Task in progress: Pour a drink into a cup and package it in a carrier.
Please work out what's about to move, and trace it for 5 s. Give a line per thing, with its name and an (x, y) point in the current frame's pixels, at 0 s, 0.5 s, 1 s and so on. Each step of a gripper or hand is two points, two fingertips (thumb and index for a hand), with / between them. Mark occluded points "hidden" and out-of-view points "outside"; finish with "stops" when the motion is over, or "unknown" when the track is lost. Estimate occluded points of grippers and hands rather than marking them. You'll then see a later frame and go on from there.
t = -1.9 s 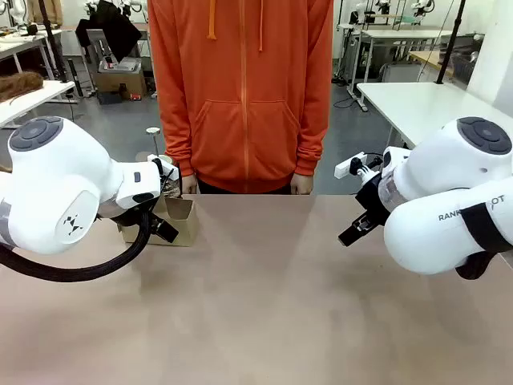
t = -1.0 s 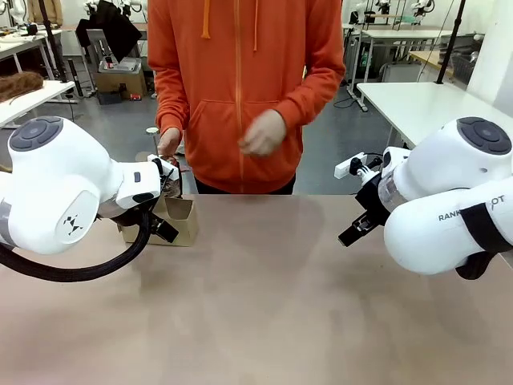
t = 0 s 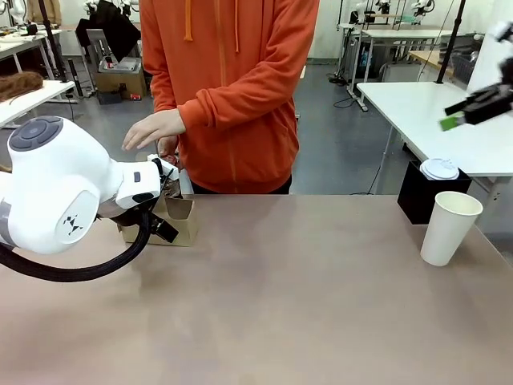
white paper cup: (449, 228) (449, 228) (449, 228) (449, 228) (449, 228) (449, 228) (448, 227) (442, 225) (440, 225) (438, 224) (434, 211)
glass French press: (163, 180) (163, 180) (163, 180) (163, 180) (166, 180) (178, 171) (184, 145) (163, 122) (162, 118) (163, 117) (184, 112)
hand on the left: (161, 152)/(168, 160) (161, 151)/(168, 160) (162, 151)/(168, 160) (163, 151)/(168, 160) (165, 150)/(170, 160) (176, 142)/(180, 152) (183, 115)/(184, 126) (169, 91)/(161, 102) (168, 88)/(158, 98) (168, 86)/(159, 97) (186, 81)/(177, 93)
hand on the right: (139, 147)/(123, 148) (147, 151)/(123, 155) (155, 155)/(129, 160) (157, 160)/(135, 158) (162, 161)/(143, 151) (170, 153)/(151, 148) (178, 122)/(159, 120) (161, 93)/(137, 90) (157, 87)/(134, 85) (160, 83)/(138, 81) (185, 76)/(163, 73)
robot's right gripper: (445, 115)/(439, 125) (508, 143)/outside (501, 163)/outside (505, 165)/outside (500, 194)/(504, 215) (480, 211)/(482, 232) (461, 216)/(461, 234) (447, 213)/(446, 231) (432, 213)/(433, 230) (428, 213)/(428, 227) (431, 209)/(431, 222)

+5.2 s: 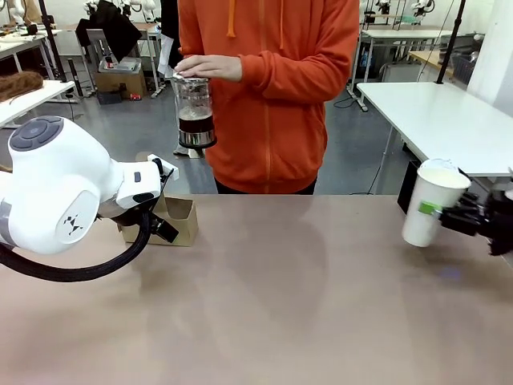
white paper cup: (433, 205) (359, 178) (323, 175) (319, 178) stops
glass French press: (194, 110) (215, 112) (225, 118) (239, 125) (265, 132) (283, 136) (288, 134) (290, 133) (293, 132) (294, 133) (290, 137)
hand on the left: (196, 79)/(185, 91) (212, 80)/(201, 94) (220, 83)/(208, 103) (232, 86)/(223, 106) (256, 94)/(253, 111) (278, 99)/(278, 114) (290, 98)/(291, 113) (299, 96)/(298, 113) (306, 95)/(303, 112) (307, 96)/(302, 112) (300, 100)/(289, 115)
hand on the right: (196, 74)/(175, 70) (222, 77)/(200, 73) (234, 83)/(214, 79) (239, 82)/(234, 86) (260, 87)/(272, 96) (283, 95)/(303, 105) (293, 97)/(318, 112) (298, 96)/(324, 117) (303, 96)/(329, 118) (301, 95)/(327, 116) (291, 92)/(316, 110)
robot's right gripper: (426, 196)/(424, 208) (352, 167)/(344, 175) (316, 166)/(305, 171) (316, 169)/(304, 175) stops

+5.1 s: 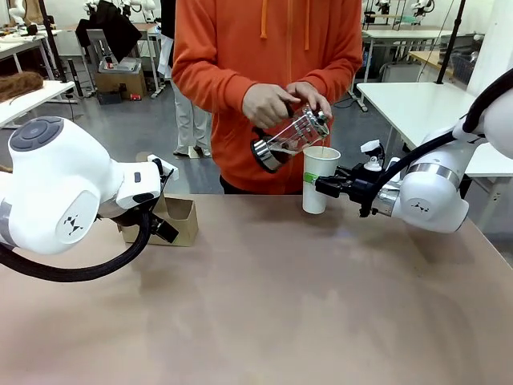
glass French press: (289, 138) (254, 145) (178, 167) (149, 178) stops
white plastic lid: hidden hidden hidden hidden hidden hidden hidden hidden (370, 99) (357, 114) (340, 134)
hand on the left: (299, 100)/(286, 115) (243, 118)/(240, 130) (185, 139)/(176, 149) (166, 150)/(160, 160) (174, 159)/(168, 168) (194, 182)/(187, 190) (225, 184)/(225, 194) (272, 190)/(277, 202) (298, 194)/(303, 214) (304, 193)/(308, 216) (308, 192)/(309, 215)
hand on the right: (289, 91)/(313, 108) (241, 99)/(248, 105) (189, 135)/(165, 135) (162, 153)/(140, 148) (198, 156)/(184, 153) (278, 161)/(278, 166) (374, 154)/(384, 161) (425, 154)/(439, 162) (372, 102)/(389, 108) (343, 105)/(360, 113) (323, 127)/(339, 138)

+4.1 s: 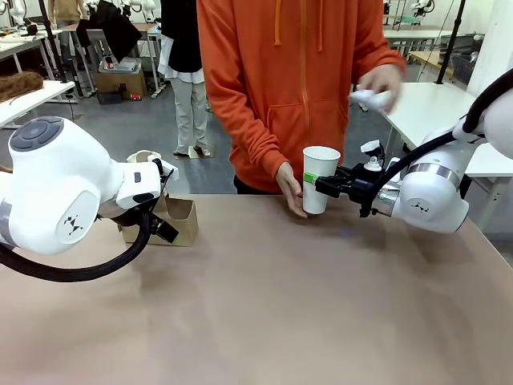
white paper cup: (319, 178) (320, 179) (320, 179) (321, 180) (321, 179) (320, 181) (319, 180) (319, 180) (319, 180) (320, 174) (327, 132)
glass French press: (150, 178) (150, 178) (150, 178) (150, 178) (150, 178) (150, 178) (150, 178) (150, 178) (150, 178) (156, 172) (240, 158)
white plastic lid: (370, 99) (353, 118) (337, 138) (323, 153) (322, 152) (322, 155) (321, 154) (321, 154) (321, 154) (322, 147) (330, 96)
hand on the left: (301, 194)/(307, 217) (305, 193)/(308, 216) (308, 191)/(309, 215) (311, 190)/(309, 214) (312, 195)/(310, 214) (312, 197)/(309, 216) (294, 195)/(297, 214) (207, 188)/(210, 195) (164, 162)/(151, 163) (162, 154)/(155, 159) (234, 139)/(231, 148)
hand on the right: (358, 88)/(376, 94) (339, 110)/(356, 118) (319, 131)/(335, 143) (303, 148)/(320, 162) (301, 148)/(325, 156) (301, 159)/(323, 163) (310, 134)/(355, 150) (308, 159)/(320, 169) (303, 180)/(307, 187) (303, 179)/(309, 185) outside
robot's right gripper: (316, 170)/(305, 176) (316, 170)/(305, 176) (317, 170)/(306, 176) (318, 170)/(306, 176) (318, 169)/(306, 175) (317, 171)/(306, 177) (316, 171)/(305, 177) (316, 171)/(305, 177) (316, 171)/(305, 177) (317, 170)/(305, 176) (320, 122)/(307, 129)

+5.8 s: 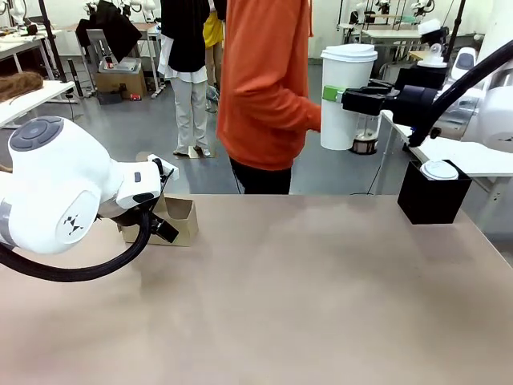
glass French press: (367, 124) (386, 93) hidden hidden hidden hidden hidden hidden hidden hidden hidden
hand on the left: (351, 107)/(351, 117) (374, 82)/(372, 91) outside outside outside outside outside outside outside (295, 122)/(289, 125) (267, 128)/(263, 131)
robot's left gripper: (174, 240)/(148, 222) (174, 240)/(148, 222) (174, 240)/(148, 222) (173, 230)/(144, 214) (153, 189)/(117, 179) (146, 163)/(106, 159) (162, 158)/(124, 155) (153, 167)/(149, 167) stops

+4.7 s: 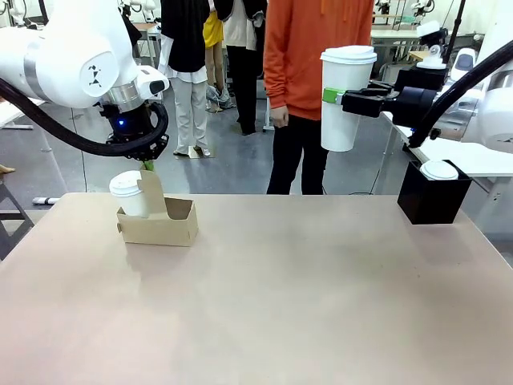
white paper cup: (345, 99) (345, 99) (345, 99) (345, 99) (345, 99) (345, 99) (345, 99) (344, 102) (336, 120) (320, 151) (314, 163)
white plastic lid: (349, 55) (349, 55) (349, 55) (349, 55) (349, 55) (349, 55) (349, 55) (348, 57) (339, 78) (322, 112) (317, 126)
cardboard cup carrier: (158, 214) (159, 212) (172, 207) (215, 227) (248, 255) (258, 275) stops
white lidded paper cup: (135, 201) (136, 200) (147, 193) (190, 213) (223, 240) (234, 259) stops
hand on the left: (286, 124)/(281, 127) (255, 130)/(251, 134) (250, 135)/(247, 139) (255, 143)/(252, 147) outside (232, 175)/(228, 181) (228, 183)/(223, 188) (225, 188)/(220, 193) stops
hand on the right: outside outside outside (331, 152)/(332, 156) (333, 155)/(333, 161) (329, 167)/(328, 172) (330, 169)/(329, 175) (331, 168)/(330, 174) (332, 164)/(333, 170) (332, 166)/(334, 173) (331, 175)/(331, 182)
robot's left gripper: (151, 169)/(151, 169) (152, 167)/(151, 167) (159, 153)/(159, 153) (208, 166)/(207, 166) (247, 198)/(246, 198) (260, 225)/(259, 225) (261, 226)/(261, 226) (280, 222)/(245, 221) (280, 182)/(231, 182) (176, 177)/(145, 165) (157, 192)/(133, 176)
robot's right gripper: (339, 88)/(325, 93) (339, 88)/(325, 93) (339, 88)/(325, 93) (339, 88)/(325, 93) (339, 88)/(325, 93) (339, 88)/(325, 93) (339, 88)/(325, 93) (339, 88)/(325, 93) (329, 110)/(323, 113) (307, 139)/(309, 147) (301, 153)/(305, 164)

